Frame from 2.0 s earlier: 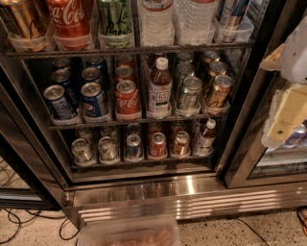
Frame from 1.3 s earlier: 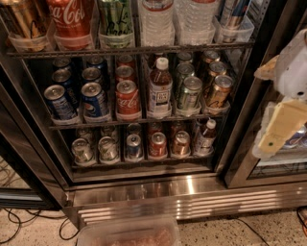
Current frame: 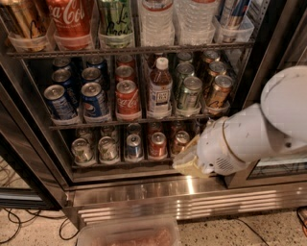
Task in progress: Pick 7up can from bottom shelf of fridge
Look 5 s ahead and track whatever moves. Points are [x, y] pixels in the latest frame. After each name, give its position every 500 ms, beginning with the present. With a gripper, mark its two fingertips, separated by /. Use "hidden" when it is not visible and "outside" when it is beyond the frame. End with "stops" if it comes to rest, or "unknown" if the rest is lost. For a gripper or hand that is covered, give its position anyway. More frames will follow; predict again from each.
robot gripper: [174, 160]/[173, 167] [163, 166]/[162, 173] [152, 172]/[151, 178] [142, 176]/[140, 182] [133, 178]/[131, 183] [125, 178]/[123, 183] [121, 176]/[119, 182] [110, 167]/[107, 172] [98, 160]/[96, 166] [89, 156]/[86, 162] [81, 156]/[78, 161]

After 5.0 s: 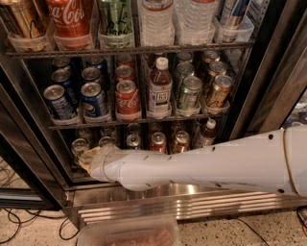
robot gripper: [81, 156]/[78, 161] [78, 155]/[75, 160] [76, 154]/[74, 160] [79, 150]/[70, 162] [85, 139]/[61, 172] [81, 139]/[59, 171] [77, 139]/[57, 170] [77, 139]/[57, 169] [80, 137]/[59, 167] [82, 136]/[62, 166] [85, 134]/[65, 164]

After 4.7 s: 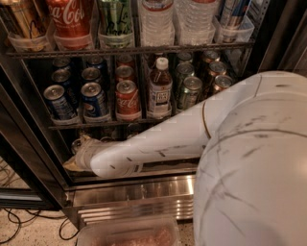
robot gripper: [83, 135]/[63, 166] [86, 134]/[67, 164] [87, 134]/[67, 163] [86, 135]/[66, 164] [87, 136]/[68, 163] [88, 136]/[70, 161] [89, 137]/[72, 159] [88, 138]/[71, 160] [88, 138]/[71, 160] [86, 136]/[70, 159] [86, 135]/[70, 158]

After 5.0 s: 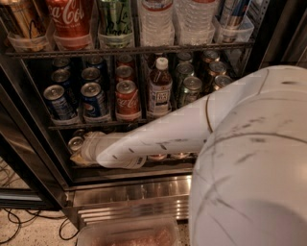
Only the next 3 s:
silver-green 7up can: [80, 150] [79, 156] [79, 161] [74, 170] [75, 176] [79, 181] [85, 189]
silver-green 7up can: [83, 140] [83, 145] [82, 150] stops
robot gripper: [86, 135]/[70, 158] [84, 139]/[69, 164] [82, 143]/[69, 171] [76, 151]/[65, 181] [76, 157]/[66, 188] [79, 164]/[71, 195] [85, 171]/[78, 203]

